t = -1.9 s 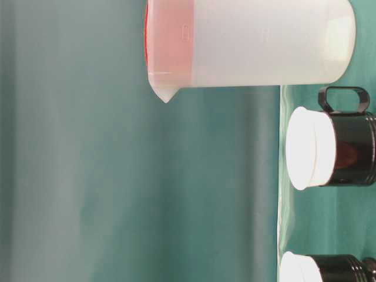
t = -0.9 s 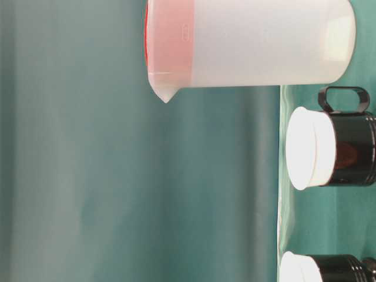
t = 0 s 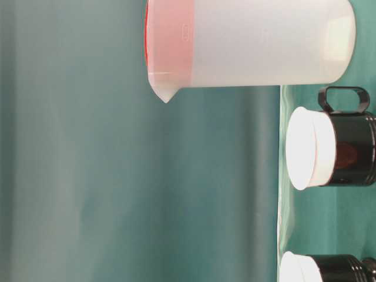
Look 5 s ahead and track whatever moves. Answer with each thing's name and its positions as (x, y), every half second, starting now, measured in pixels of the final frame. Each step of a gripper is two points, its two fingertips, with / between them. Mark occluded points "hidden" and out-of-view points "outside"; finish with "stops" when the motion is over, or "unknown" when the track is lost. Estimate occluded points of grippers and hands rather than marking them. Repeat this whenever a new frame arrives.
translucent pitcher with red lid: (250, 40) (242, 31) (144, 18) (109, 25) (74, 32) (84, 50) (159, 84) (226, 100) (240, 66) (200, 27) (184, 62)
black robot gripper: outside outside outside outside outside outside outside (146, 113)/(148, 108) (161, 72)/(165, 68) outside (102, 81)/(106, 78)

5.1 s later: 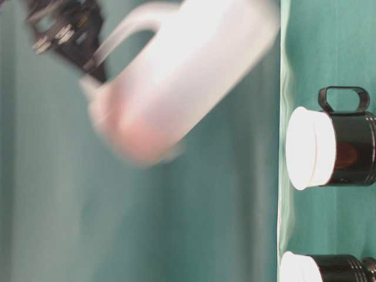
translucent pitcher with red lid: (182, 73) (183, 52) (180, 59) (202, 57) (242, 49) (282, 41) (269, 31) stops
black robot gripper: (102, 81)/(106, 78) (120, 64)/(125, 58) (110, 68)/(116, 62) (110, 58)/(116, 52) (117, 37)/(121, 32) (125, 17)/(127, 12) (128, 13)/(132, 8) (153, 26)/(165, 19) (237, 56)/(245, 50) (313, 84)/(316, 78) (339, 102)/(344, 96)

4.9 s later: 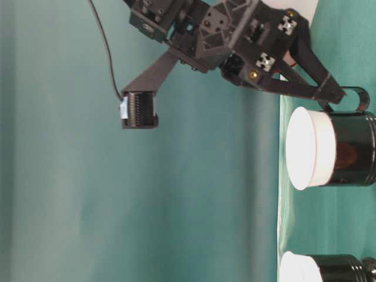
black mug with white cup insert: (333, 146) (331, 145) (322, 135) (183, 133) (170, 142) (248, 160) (306, 162) (321, 139) (321, 122) (325, 111) (328, 100)
black robot gripper: (340, 100)/(344, 95) (336, 106)/(341, 100) (301, 106)/(305, 101) (166, 102)/(170, 97) (152, 114)/(156, 109) (225, 137)/(230, 132) (288, 138)/(292, 132) (309, 109)/(313, 103) (303, 94)/(307, 88) (301, 74)/(307, 67) (278, 42)/(285, 31)

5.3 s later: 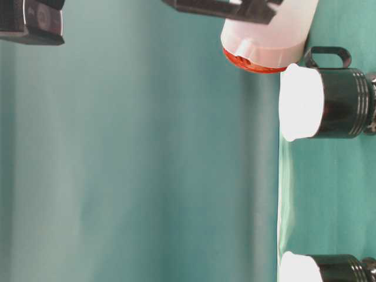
red speckled plate: hidden hidden hidden hidden hidden hidden hidden hidden (370, 247) (358, 228) (354, 224)
black robot gripper: (270, 20)/(281, 2) (278, 7)/(286, 0) (282, 15)/(294, 5) (282, 22)/(297, 10) (282, 21)/(296, 12) (282, 21)/(296, 12) (282, 21)/(295, 13) (281, 22)/(295, 13) (280, 25)/(295, 16) (284, 89)/(293, 82) (325, 133)/(337, 124)

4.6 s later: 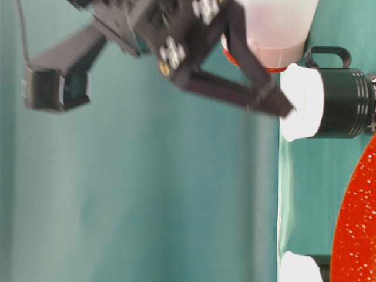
red speckled plate: (357, 226) (353, 223) (342, 219) (331, 210) (319, 194) (309, 184) (305, 177) (296, 169) (293, 170) (264, 178) (183, 189)
black robot gripper: (287, 115)/(293, 109) (335, 137)/(349, 128) (360, 154)/(365, 145) (368, 162)/(370, 153) (333, 154)/(340, 146) (274, 153)/(280, 146) (256, 154)/(261, 146) (228, 155)/(233, 148) (224, 156)/(229, 149) (191, 164)/(196, 156) (71, 188)/(77, 179)

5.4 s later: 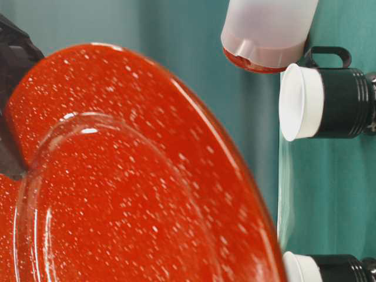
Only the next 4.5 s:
red speckled plate: (129, 182) (149, 198) (166, 213) (175, 212) (177, 211) (152, 215) (106, 208) (71, 206) (60, 209) (57, 212)
black robot gripper: (21, 176)/(28, 168) (32, 178)/(50, 158) (43, 180)/(66, 154) (56, 172)/(68, 157) (64, 148)/(84, 137) (53, 129)/(87, 121) (21, 110)/(63, 111) (7, 95)/(61, 101) (22, 108)/(74, 113) (42, 181)/(85, 171)

